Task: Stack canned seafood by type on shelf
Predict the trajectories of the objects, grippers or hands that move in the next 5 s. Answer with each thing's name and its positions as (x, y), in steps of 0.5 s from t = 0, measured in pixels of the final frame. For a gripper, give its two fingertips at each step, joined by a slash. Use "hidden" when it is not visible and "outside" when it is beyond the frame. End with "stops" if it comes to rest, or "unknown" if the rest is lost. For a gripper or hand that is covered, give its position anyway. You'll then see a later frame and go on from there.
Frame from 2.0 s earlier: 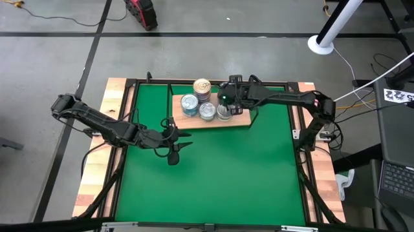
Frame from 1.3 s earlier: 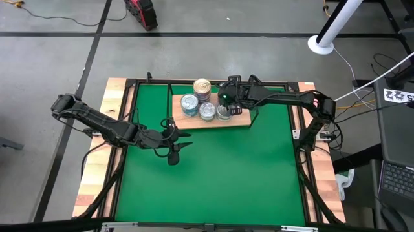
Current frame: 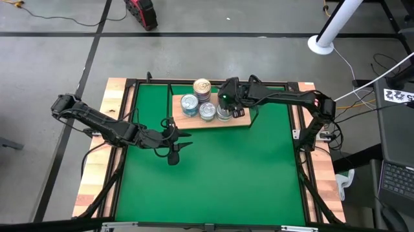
robot's left gripper: (192, 136)/(193, 143) (192, 136)/(193, 143) (192, 136)/(193, 143) (192, 136)/(193, 143) (192, 136)/(193, 143) (192, 136)/(193, 143) (182, 130)/(185, 135) (174, 123)/(177, 128) (172, 118)/(176, 122) stops
robot's right gripper: (231, 101)/(229, 90) (240, 99)/(238, 87) (257, 104)/(258, 91) (267, 115)/(268, 104) (259, 113)/(259, 103) (252, 119)/(252, 108) (249, 121)/(249, 110) (249, 121)/(249, 110) (258, 115)/(258, 105) (261, 113)/(261, 103) (263, 111)/(264, 100)

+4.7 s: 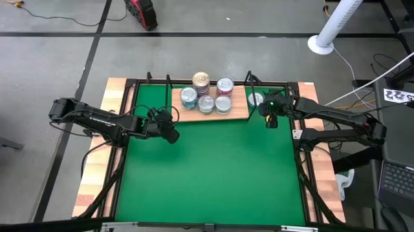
blue seafood can: (256, 101) (256, 101) (256, 101) hidden hidden hidden (267, 108) (267, 110) (267, 112) (269, 115) (266, 121)
robot's right gripper: (263, 113)/(264, 102) (263, 110)/(264, 99) (259, 109)/(260, 100) (259, 111)/(260, 101) (260, 109)/(261, 106) (262, 110)/(262, 109) (266, 113)/(266, 113) (267, 118)/(267, 118) (266, 118)/(266, 118) (269, 114)/(269, 114) (268, 120)/(268, 120)

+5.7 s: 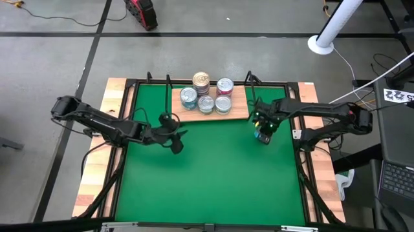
blue seafood can: (261, 132) (253, 143) (250, 148) (250, 149) (250, 149) (249, 149) (248, 150) (248, 154) (248, 148) (233, 122) (206, 101)
robot's left gripper: (184, 126)/(187, 131) (206, 140)/(207, 146) (233, 148)/(233, 154) (242, 146)/(242, 153) (243, 147)/(241, 159) (248, 147)/(245, 157) (248, 149)/(246, 156) (248, 150)/(246, 156) (248, 151)/(247, 157) (237, 122)/(238, 128) (207, 101)/(207, 106)
robot's right gripper: (262, 136)/(262, 136) (254, 146)/(254, 146) (251, 150)/(251, 150) (251, 150)/(251, 150) (250, 151)/(250, 151) (250, 151)/(250, 151) (250, 151)/(250, 151) (249, 151)/(250, 149) (250, 144)/(251, 139) (263, 130)/(264, 125) (257, 128)/(257, 123)

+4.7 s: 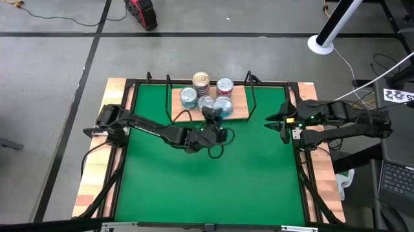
blue seafood can: (223, 108) (200, 98) (188, 92) stops
robot's left gripper: (224, 110)/(224, 115) (197, 98)/(197, 103) (187, 90)/(188, 95) (187, 89)/(188, 95) (187, 88)/(189, 97) (189, 90)/(189, 100) (186, 94)/(186, 104) (185, 93)/(187, 104) (163, 106)/(170, 115) (167, 119)/(171, 129) (160, 114)/(163, 125)
robot's right gripper: (264, 126)/(265, 120) (255, 130)/(256, 124) (255, 132)/(256, 126) (255, 132)/(256, 126) (255, 132)/(256, 126) (256, 132)/(257, 127) (256, 136)/(256, 130) (259, 135)/(260, 130) (257, 135)/(257, 130) stops

